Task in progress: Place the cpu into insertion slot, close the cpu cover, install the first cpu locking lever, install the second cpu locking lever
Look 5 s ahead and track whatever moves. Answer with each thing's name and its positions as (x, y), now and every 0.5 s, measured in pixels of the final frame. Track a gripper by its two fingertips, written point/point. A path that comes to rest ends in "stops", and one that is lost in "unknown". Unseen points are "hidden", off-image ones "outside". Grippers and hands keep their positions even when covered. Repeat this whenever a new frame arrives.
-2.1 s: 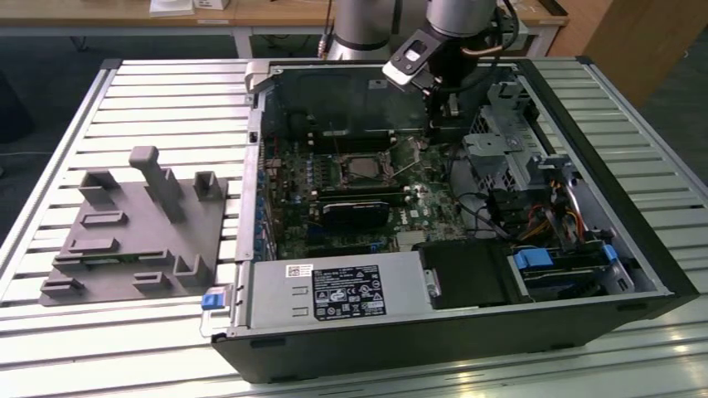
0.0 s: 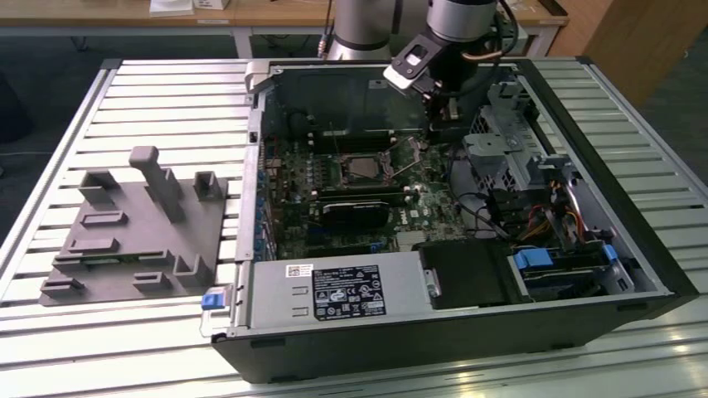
gripper: (428, 145)/(428, 144) (428, 146)/(428, 146) (428, 148)/(428, 147) (428, 149)/(428, 149) (428, 150)/(428, 150) (427, 151)/(427, 151) (426, 153)/(426, 153) (426, 154)/(425, 154) (423, 155)/(423, 154) (419, 155)/(419, 155) (415, 155)/(415, 155)

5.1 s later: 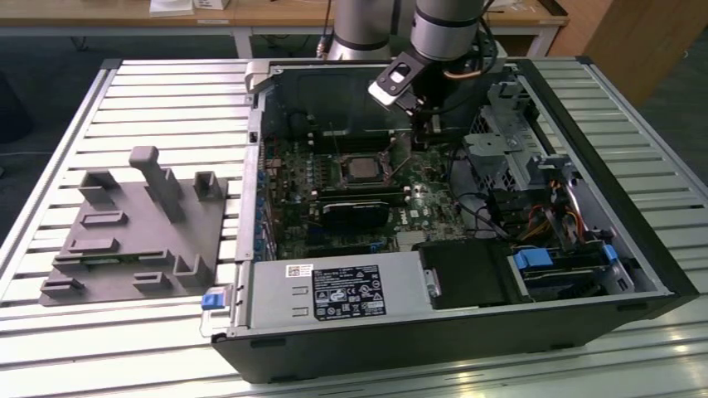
metal cpu cover: (388, 154) (388, 154) (388, 153) (387, 153) (386, 153) (385, 152) (384, 152) (383, 152) (382, 151) (377, 156) (365, 166)
gripper: (414, 155)/(414, 155) (411, 155)/(411, 155) (409, 155)/(409, 155) (407, 155)/(407, 155) (405, 156)/(405, 155) (402, 156)/(402, 155) (400, 156)/(399, 156) (397, 156)/(397, 156) stops

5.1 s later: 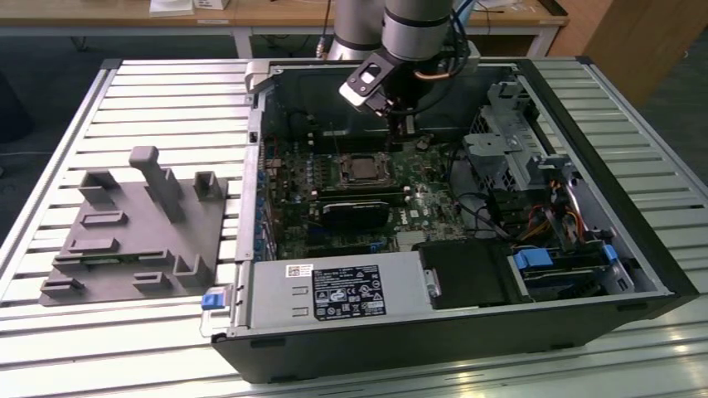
metal cpu locking lever: (387, 163) (386, 163) (385, 163) (384, 163) (381, 163) (380, 164) (378, 165) (376, 167) (374, 168) (371, 170) (370, 173)
gripper: (393, 156)/(392, 156) (391, 156)/(391, 156) (388, 157)/(388, 156) (387, 157)/(387, 156) (383, 157)/(383, 157) (378, 158)/(378, 158) (377, 162)/(377, 162) (371, 162)/(371, 162) (369, 165)/(369, 165) (364, 167)/(364, 166) (360, 168)/(360, 168)

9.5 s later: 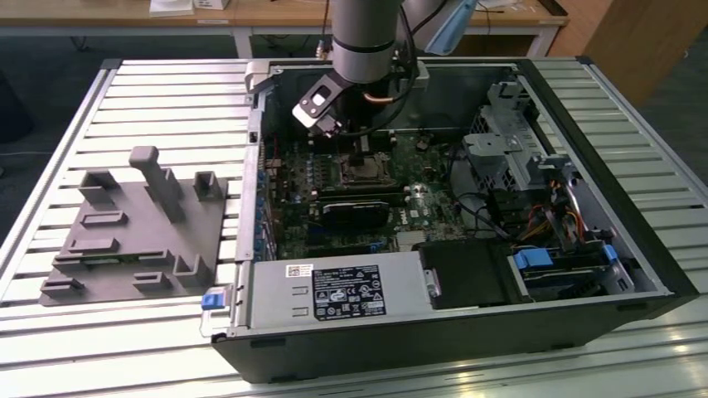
gripper: (357, 170)/(357, 170) (360, 170)/(360, 170) (362, 170)/(362, 170) (363, 170)/(363, 169) (363, 169)/(363, 169) (363, 168)/(363, 167) (363, 167)/(363, 167) (364, 165)/(364, 165) (364, 164)/(364, 163) (364, 161)/(364, 160) (364, 158)/(364, 157)

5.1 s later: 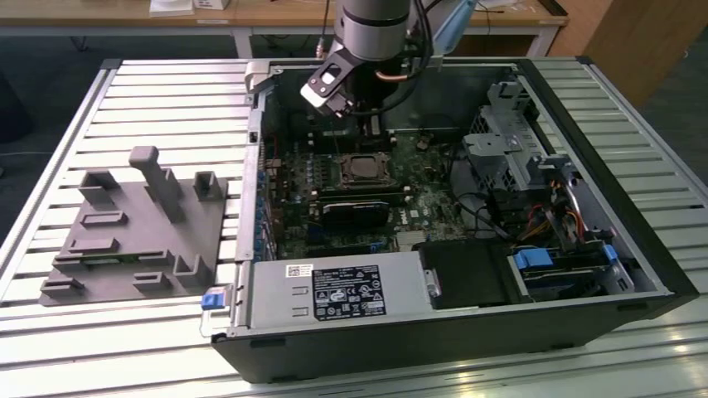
gripper: (364, 157)/(364, 157) (365, 152)/(365, 151) (366, 143)/(366, 143) (367, 137)/(367, 137) stops

